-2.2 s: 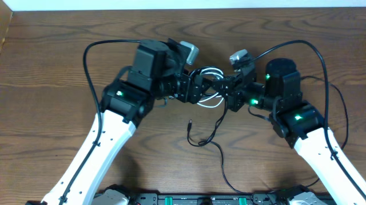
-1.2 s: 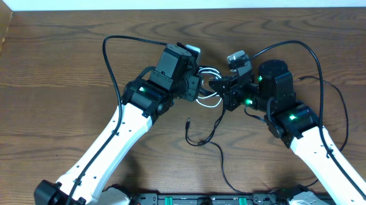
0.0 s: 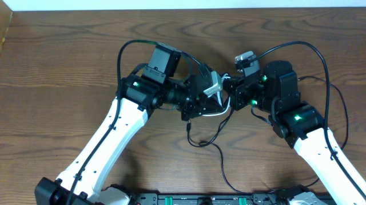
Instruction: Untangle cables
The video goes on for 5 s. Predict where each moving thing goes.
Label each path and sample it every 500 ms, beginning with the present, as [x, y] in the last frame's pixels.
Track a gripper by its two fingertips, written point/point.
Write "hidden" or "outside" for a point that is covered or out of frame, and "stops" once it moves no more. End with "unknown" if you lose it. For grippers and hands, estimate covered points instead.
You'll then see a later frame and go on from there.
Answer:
white cable: [220, 98] [219, 96] [216, 92] [211, 96] [210, 98] [212, 98] [212, 95] [213, 92] [214, 90] [214, 94] [220, 97]
black cable: [240, 130] [240, 131] [241, 130] [236, 129] [233, 129] [233, 129] [234, 127] [235, 125] stops
robot's left gripper: [222, 104]/[223, 110] [232, 115]/[231, 120] [191, 85]/[197, 89] [193, 86]/[203, 92] [178, 82]/[195, 92] [187, 97]/[202, 106] [198, 106]/[198, 107] [204, 93]/[204, 94] [204, 93]/[205, 94] [213, 100]/[214, 101] [201, 98]/[202, 98]
robot's right gripper: [221, 82]/[221, 82] [217, 85]/[218, 85] [221, 86]/[221, 85] [217, 88]/[221, 85] [216, 96]/[233, 87] [222, 95]/[244, 85] [229, 95]/[241, 90] [220, 95]/[236, 87] [211, 97]/[229, 86] [217, 91]/[220, 90] [236, 95]/[236, 95]

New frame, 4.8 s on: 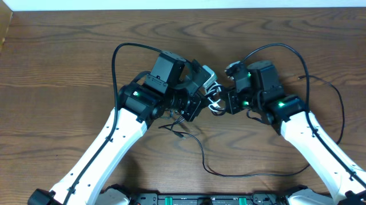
white cable: [213, 96] [227, 95] [235, 91] [225, 89] [208, 89] [196, 100] [185, 111] [190, 104] [184, 100] [184, 76] [193, 71]
black cable: [234, 125] [226, 120] [215, 113] [209, 115] [205, 122] [201, 128] [197, 135] [193, 135] [192, 134] [197, 122] [205, 123]
robot's left gripper: [208, 102]/[209, 103] [173, 89]/[174, 89] [135, 85]/[136, 85] [152, 91]/[163, 97] [164, 89]/[174, 99] [179, 92]/[187, 102] [187, 99]/[187, 99] [187, 98]/[187, 99] [179, 91]/[180, 92] [179, 69]/[180, 70] [193, 72]/[194, 72]
robot's right gripper: [221, 94]/[221, 94] [254, 94]/[254, 94] [265, 90]/[265, 90] [247, 72]/[247, 72] [228, 87]/[228, 87] [205, 105]/[205, 105] [203, 106]/[203, 106] [207, 94]/[214, 87] [204, 97]/[212, 89] [189, 105]/[195, 92] [187, 96]/[188, 95]

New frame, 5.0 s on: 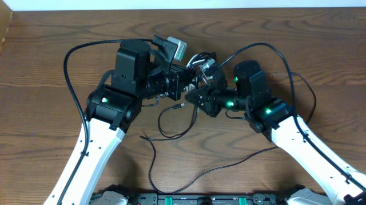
white cable: [193, 71] [192, 80] [182, 88] [163, 89] [171, 90] [201, 96] [201, 99] [204, 97] [211, 89] [207, 81] [200, 77]
black cable: [205, 123] [206, 123] [213, 120] [217, 119] [225, 125] [237, 134] [237, 135] [237, 134] [238, 131] [236, 129] [234, 128]
robot's left gripper: [193, 72]/[194, 72] [181, 75]/[181, 76] [149, 77]/[150, 77] [136, 75]/[137, 75] [153, 76]/[154, 76] [191, 94]/[191, 95] [195, 96]/[199, 102] [157, 85]/[169, 91] [162, 84]/[175, 90] [181, 73]/[199, 84] [183, 70]/[202, 81]
robot's right gripper: [187, 96]/[188, 95] [211, 97]/[211, 97] [238, 92]/[238, 92] [253, 86]/[253, 86] [230, 89]/[242, 78] [208, 99]/[215, 81] [206, 94]/[206, 94] [214, 94]/[214, 94] [218, 87]/[218, 87] [216, 70]/[216, 70] [204, 75]/[204, 75]

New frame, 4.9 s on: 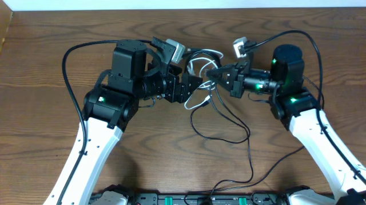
white cable: [201, 76] [197, 80] [192, 82] [186, 84] [188, 87] [189, 91] [190, 91] [183, 93] [167, 99] [171, 98] [181, 97]
black cable: [234, 128] [233, 128] [231, 129] [227, 130] [228, 130] [229, 131] [229, 131] [226, 131] [220, 131] stops
robot's left gripper: [183, 70]/[201, 80] [189, 73]/[203, 82] [194, 80]/[195, 80] [189, 81]/[190, 82] [194, 84]/[195, 84] [198, 86]/[199, 87] [200, 87]/[201, 88] [179, 75]/[180, 76] [165, 74]/[166, 74] [167, 77]/[168, 77] [188, 82]/[189, 83]
robot's right gripper: [207, 74]/[207, 74] [198, 79]/[198, 79] [199, 80]/[200, 80] [218, 80]/[219, 80] [208, 89]/[216, 79] [201, 89]/[207, 77] [201, 84]/[201, 84] [202, 97]/[202, 97] [202, 106]/[202, 106] [203, 101]/[209, 93] [200, 97]/[209, 82]

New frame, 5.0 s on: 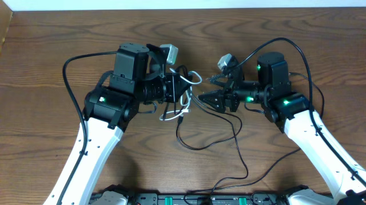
white cable: [182, 97] [193, 96] [198, 97] [190, 97] [184, 97] [174, 98] [167, 105] [192, 101] [189, 103] [189, 99] [176, 101]
black cable: [221, 132] [225, 131] [227, 132] [225, 132] [221, 133] [217, 134] [218, 135] [231, 137] [230, 137] [225, 137] [223, 138]
robot's left gripper: [190, 82]/[191, 82] [206, 87]/[206, 87] [203, 84]/[204, 84] [173, 78]/[174, 78] [155, 84]/[156, 84] [149, 85]/[150, 85] [165, 84]/[166, 84] [193, 87]/[194, 88] [186, 83]/[187, 83] [167, 77]/[168, 77] [171, 82]/[172, 82]
robot's right gripper: [200, 97]/[209, 82] [201, 92]/[206, 83] [204, 89]/[204, 89] [203, 93]/[203, 93] [204, 91]/[204, 91] [222, 89]/[224, 89] [213, 88]/[220, 86] [198, 98]/[203, 92] [202, 98]/[202, 98] [217, 97]/[217, 97] [208, 96]/[230, 89]

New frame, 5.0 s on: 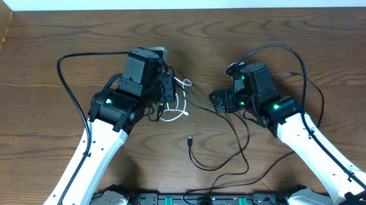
white cable: [176, 101] [184, 102] [187, 90] [191, 77] [193, 68] [190, 76] [187, 84] stops
black cable: [222, 138] [228, 140] [231, 133] [234, 126] [236, 121] [230, 123] [225, 126] stops
robot's left gripper: [170, 82]/[172, 82] [185, 85]/[186, 86] [194, 90]/[195, 91] [143, 80]/[144, 80] [117, 79]/[118, 79] [109, 87]/[114, 87] [107, 94]/[133, 97] [106, 78]/[135, 79] [99, 75]/[131, 76] stops
robot's right gripper: [209, 96]/[232, 90] [196, 103]/[213, 86] [204, 96]/[204, 96] [221, 84]/[221, 84] [239, 71]/[239, 71] [234, 74]/[258, 70] [234, 77]/[258, 73] [225, 82]/[248, 76] [213, 88]/[235, 80] [214, 88]/[236, 79] [213, 90]/[232, 83]

